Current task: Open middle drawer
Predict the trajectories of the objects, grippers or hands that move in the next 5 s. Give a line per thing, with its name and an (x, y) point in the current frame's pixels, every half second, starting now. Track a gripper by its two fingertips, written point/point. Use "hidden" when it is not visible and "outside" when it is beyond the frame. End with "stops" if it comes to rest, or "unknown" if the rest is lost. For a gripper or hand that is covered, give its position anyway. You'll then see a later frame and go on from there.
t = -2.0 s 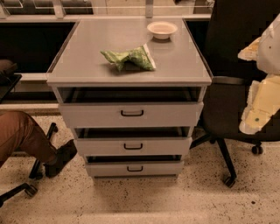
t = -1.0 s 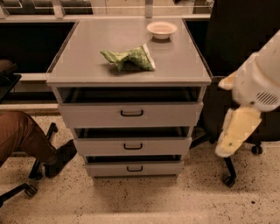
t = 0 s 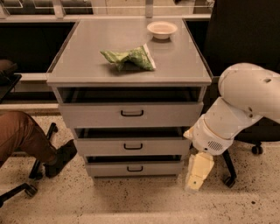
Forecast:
robot gripper: (190, 190)/(185, 135) (169, 196)/(165, 144) (149, 197)/(147, 147) (147, 193)/(147, 144) (145, 194)/(149, 145) (143, 194)/(151, 146) (140, 189)/(153, 143) (139, 188)/(152, 143) (136, 185)/(150, 143) (135, 176)/(150, 137) (134, 167)/(150, 131)

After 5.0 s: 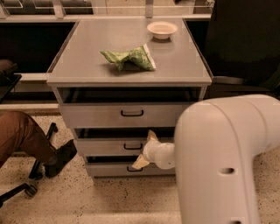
gray drawer with black handle: (133, 140) (133, 140) (133, 140) (133, 140) (133, 143) (133, 147) (133, 148) (133, 151) (133, 154) (133, 155) (133, 156)
robot gripper: (134, 167)/(150, 131) (134, 163)/(148, 129) (136, 162)/(149, 129) (136, 163)/(149, 130) (138, 172)/(150, 136) (140, 181)/(151, 143) (140, 184)/(151, 145) (141, 188)/(151, 149) (142, 193)/(151, 153) (142, 195)/(152, 154) (143, 199)/(153, 157)

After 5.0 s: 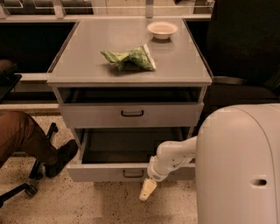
gray drawer with black handle: (133, 156) (133, 156) (133, 156) (133, 157) (133, 158) (133, 159) (133, 160) (132, 163) (132, 164) (132, 166) (132, 168)
robot gripper: (143, 199)/(153, 157) (143, 199)/(153, 157) (142, 200)/(153, 158) (142, 202)/(153, 160) (141, 204)/(152, 161) (140, 206)/(150, 162) (139, 208)/(148, 164) (138, 217)/(147, 170) (138, 220)/(147, 173) (137, 222)/(146, 175) (138, 222)/(146, 178)

